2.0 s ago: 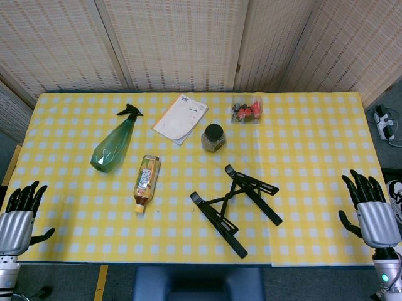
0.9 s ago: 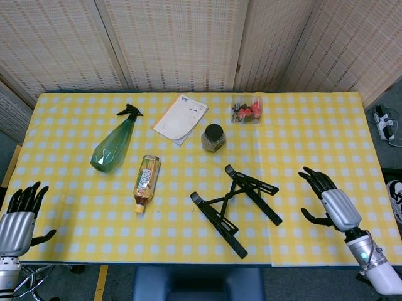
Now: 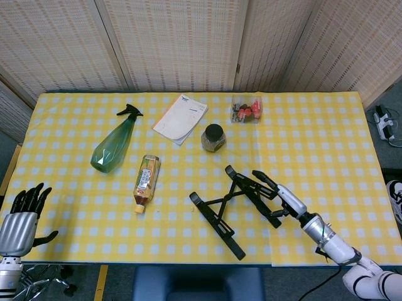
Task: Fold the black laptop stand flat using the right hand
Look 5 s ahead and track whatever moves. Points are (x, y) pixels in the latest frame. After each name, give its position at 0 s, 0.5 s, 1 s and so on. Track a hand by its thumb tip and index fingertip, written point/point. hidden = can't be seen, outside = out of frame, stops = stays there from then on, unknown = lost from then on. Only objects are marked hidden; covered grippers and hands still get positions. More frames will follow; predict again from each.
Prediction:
black folding laptop stand: (234, 208) (231, 220) (231, 220) (230, 220) (228, 217) (227, 213) stops
left robot hand: (57, 232)/(51, 188) (66, 230)/(63, 187) (94, 229)/(99, 187) (105, 228)/(113, 186) (106, 223)/(112, 181) (106, 217)/(110, 174) (112, 215)/(114, 172) (142, 215)/(148, 171) (168, 215)/(175, 171) (180, 216)/(187, 170) (191, 210)/(200, 166)
right robot hand: (269, 215)/(252, 172) (250, 228)/(239, 192) (257, 229)/(242, 193) (258, 227)/(240, 190) (248, 206)/(229, 167) (226, 180)/(216, 145) (223, 173)/(213, 137) (225, 175)/(216, 139) (228, 181)/(218, 145) (238, 183)/(227, 142) (252, 181)/(245, 139)

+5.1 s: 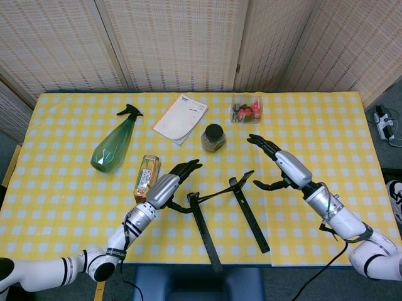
black folding laptop stand: (227, 213) (227, 211) (225, 208) (220, 206) (214, 204) stops
left robot hand: (192, 209)/(202, 165) (192, 207)/(204, 163) (190, 201)/(199, 170) (188, 195)/(194, 168) (184, 189)/(189, 164) (179, 190)/(185, 164) (170, 190)/(175, 162) (167, 190)/(171, 163) stops
right robot hand: (254, 181)/(247, 139) (257, 181)/(252, 140) (257, 183)/(252, 141) (259, 184)/(255, 142) (262, 186)/(258, 145) (265, 185)/(262, 149) (249, 182)/(246, 157) (239, 183)/(237, 160) (237, 183)/(236, 161) (237, 182)/(236, 162) (238, 182)/(237, 164)

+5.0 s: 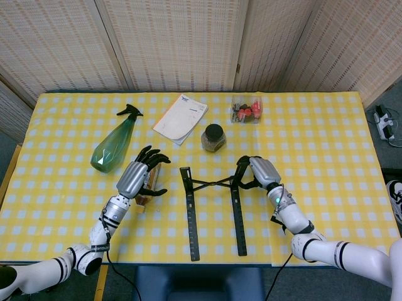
black folding laptop stand: (215, 204) (216, 207) (216, 206) (216, 214) (215, 217) stops
left robot hand: (166, 190)/(170, 162) (163, 189)/(166, 160) (152, 189)/(155, 155) (145, 191)/(150, 156) (155, 198)/(167, 165) (172, 201)/(190, 170) (181, 206)/(202, 175) (184, 209)/(204, 177) stops
right robot hand: (238, 182)/(237, 164) (238, 184)/(237, 166) (245, 195)/(236, 165) (253, 217)/(238, 188) (259, 220)/(241, 193) (252, 223)/(231, 199) (248, 226)/(227, 205) (247, 227)/(226, 206) (246, 226)/(226, 208) (245, 227)/(221, 213) (241, 228)/(217, 215)

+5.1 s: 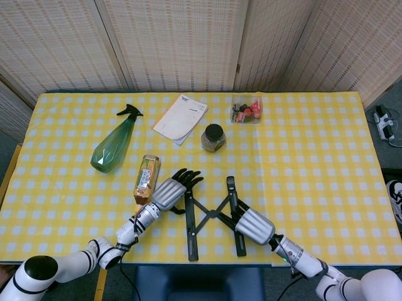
black folding laptop stand: (214, 217) (210, 218) (206, 219) (205, 219) (205, 219) (205, 219) (203, 219) (201, 216) (201, 213) stops
left robot hand: (185, 211)/(203, 179) (188, 213)/(206, 179) (188, 211)/(205, 177) (180, 206)/(195, 171) (172, 203)/(186, 167) (171, 203)/(184, 166) (170, 203)/(182, 166) (169, 202)/(181, 165) (168, 201)/(180, 164) (156, 194)/(164, 155) (118, 188)/(114, 147)
right robot hand: (240, 228)/(216, 215) (231, 228)/(209, 214) (221, 228)/(197, 217) (218, 229)/(192, 218) (217, 230)/(191, 222) (217, 231)/(190, 228) (215, 231)/(186, 228) (211, 229)/(183, 224) (207, 226)/(182, 218) (216, 217)/(190, 203) (260, 203)/(243, 177)

